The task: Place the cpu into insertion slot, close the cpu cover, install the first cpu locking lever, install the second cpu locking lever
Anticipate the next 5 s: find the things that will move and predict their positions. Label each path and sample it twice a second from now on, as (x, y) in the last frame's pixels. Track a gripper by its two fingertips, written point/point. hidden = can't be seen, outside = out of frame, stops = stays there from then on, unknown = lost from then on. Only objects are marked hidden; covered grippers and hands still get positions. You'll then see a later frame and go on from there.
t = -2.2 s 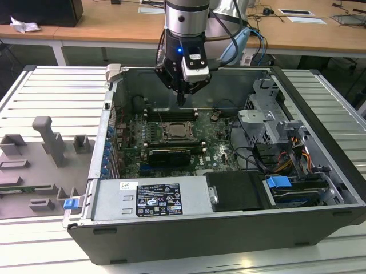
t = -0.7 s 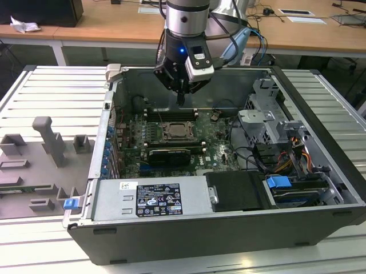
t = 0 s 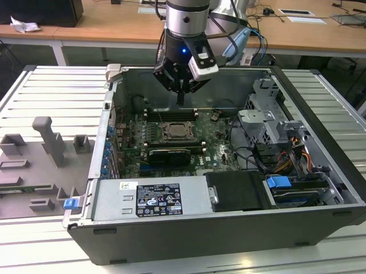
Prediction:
gripper: (180, 107)/(180, 107) (180, 107)/(180, 107) (180, 107)/(180, 107) (180, 107)/(180, 107) (174, 107)/(174, 107) (165, 108)/(165, 108) (163, 109)/(163, 109) (162, 111)/(162, 111) (162, 111)/(162, 111) (161, 112)/(160, 112) (159, 112)/(159, 112)

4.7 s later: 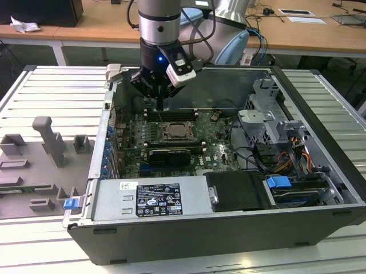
gripper: (160, 112)/(160, 112) (159, 112)/(158, 112) (156, 113)/(155, 113) (152, 113)/(152, 113) (151, 114)/(150, 114) (150, 113)/(150, 113) (150, 112)/(150, 112) (150, 110)/(150, 110) (150, 110)/(150, 110) (155, 110)/(155, 110) (163, 110)/(163, 110)

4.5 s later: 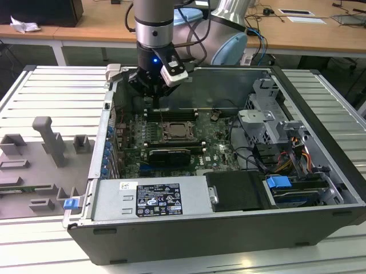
metal cpu locking lever: (162, 116) (166, 116) (171, 117) (174, 118) stops
gripper: (155, 110)/(155, 110) (163, 110)/(163, 110) (171, 111)/(171, 111) (173, 110)/(173, 110) (174, 112)/(173, 112) (175, 114)/(175, 114) (176, 114)/(176, 114) (177, 115)/(176, 115) (177, 116)/(176, 116) stops

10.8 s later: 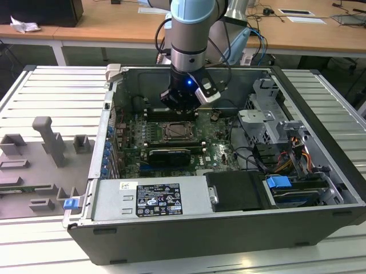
gripper: (183, 121)/(183, 121) (183, 121)/(183, 121) (183, 119)/(183, 119) (183, 119)/(183, 119) (183, 121)/(183, 121) (184, 122)/(183, 122) (184, 122)/(184, 122) (185, 125)/(184, 125) (185, 127)/(185, 127) stops

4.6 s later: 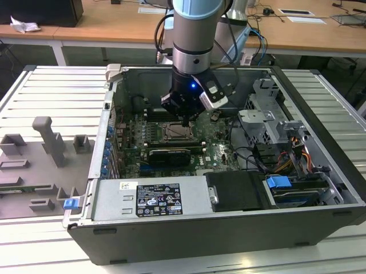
gripper: (185, 127)/(185, 127) (186, 130)/(185, 130) (186, 130)/(186, 130) (186, 131)/(186, 131) (186, 134)/(186, 134) (186, 134)/(186, 134) (184, 134)/(184, 134) (184, 132)/(183, 132) (183, 135)/(183, 135) (180, 137)/(180, 137) (173, 139)/(173, 139)

